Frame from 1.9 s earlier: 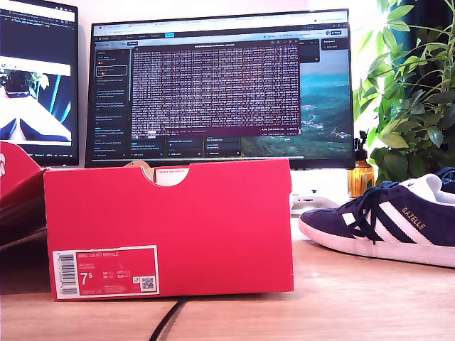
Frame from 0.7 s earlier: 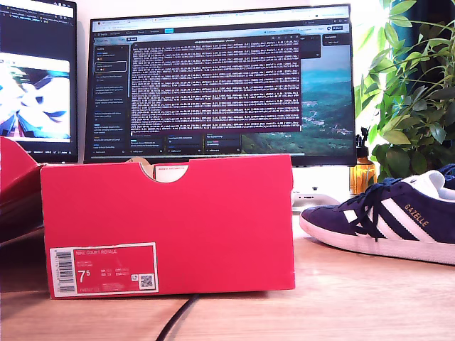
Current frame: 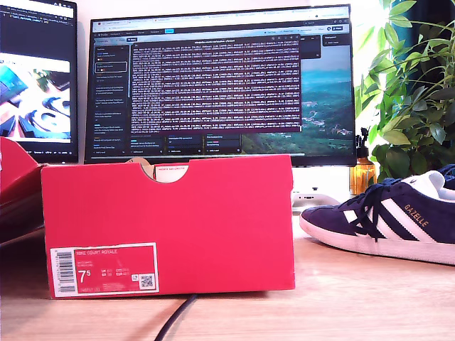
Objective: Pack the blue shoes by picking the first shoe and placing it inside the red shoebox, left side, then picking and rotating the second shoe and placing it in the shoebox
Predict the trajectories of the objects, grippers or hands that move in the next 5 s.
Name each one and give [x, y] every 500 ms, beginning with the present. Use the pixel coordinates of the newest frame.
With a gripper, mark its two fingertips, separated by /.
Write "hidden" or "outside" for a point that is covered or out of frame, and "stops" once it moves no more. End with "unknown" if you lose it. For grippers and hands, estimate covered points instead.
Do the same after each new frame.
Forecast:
blue sneaker with white stripes: [397, 220] [397, 220] [397, 220] [397, 220] [397, 220] [390, 168] [337, 105] [257, 106] [204, 157] [191, 177] [178, 198]
red shoebox: [154, 224] [154, 224] [156, 220] [161, 214] [160, 216] [160, 218] [160, 219] [161, 218] [162, 217] [164, 218] [166, 220]
left gripper: outside [2, 243]/[4, 227] [21, 241]/[24, 227] [47, 238]/[51, 227] [47, 238]/[52, 227] [40, 241]/[46, 230] [40, 243]/[46, 232] [46, 242]/[52, 231] [52, 239]/[57, 229] [53, 235]/[59, 228] [54, 232]/[60, 226]
right gripper: outside [438, 126]/[422, 117] [443, 165]/[428, 145] [449, 218]/[436, 185] [452, 243]/[440, 209] [398, 184]/[408, 155] [306, 107]/[339, 92] [222, 98]/[262, 100] [172, 145]/[210, 152] [157, 166]/[192, 173] [142, 186]/[175, 193]

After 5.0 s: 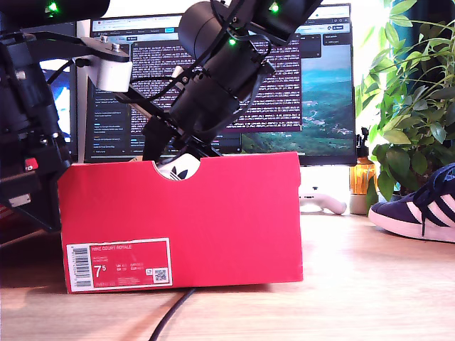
blue sneaker with white stripes: [438, 207] [438, 207] [438, 207] [438, 207] [438, 207] [438, 207] [438, 207] [438, 207] [437, 207] [430, 203] [421, 176]
right gripper: [142, 186]/[175, 193] [173, 160]/[206, 170] [203, 134]/[237, 147] [234, 109]/[268, 124] [334, 136]/[362, 139] [415, 110]/[439, 105] outside outside outside outside outside

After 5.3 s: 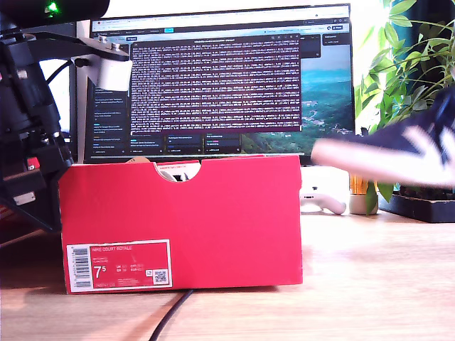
blue sneaker with white stripes: [414, 145] [352, 75] [260, 58] [248, 91] [243, 129] [239, 167] [245, 206] hidden hidden hidden hidden
left gripper: [54, 232]/[60, 227] [54, 232]/[60, 227] [54, 232]/[60, 227] [54, 232]/[60, 227] [54, 232]/[60, 227] [54, 232]/[60, 227] [55, 233]/[60, 227] [55, 233]/[60, 227] [57, 236]/[62, 229] [39, 209]/[45, 203] [19, 179]/[27, 174]
right gripper: outside [357, 57]/[370, 51] [272, 44]/[281, 38] [257, 78]/[266, 73] [248, 117]/[257, 111] [240, 156]/[249, 150] [239, 195]/[248, 189] [223, 197]/[233, 190] [232, 194]/[241, 186] [263, 143]/[266, 135] [295, 88]/[292, 80]

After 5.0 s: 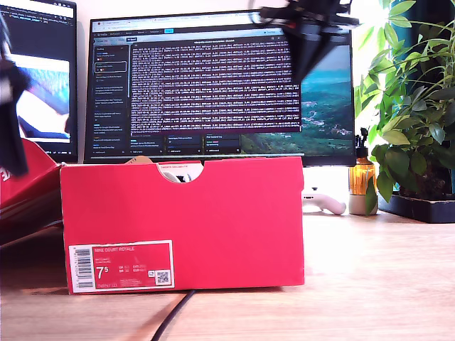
left gripper: [17, 177]/[26, 172] [29, 117]/[36, 111] [40, 56]/[46, 49] outside outside outside outside outside outside outside outside

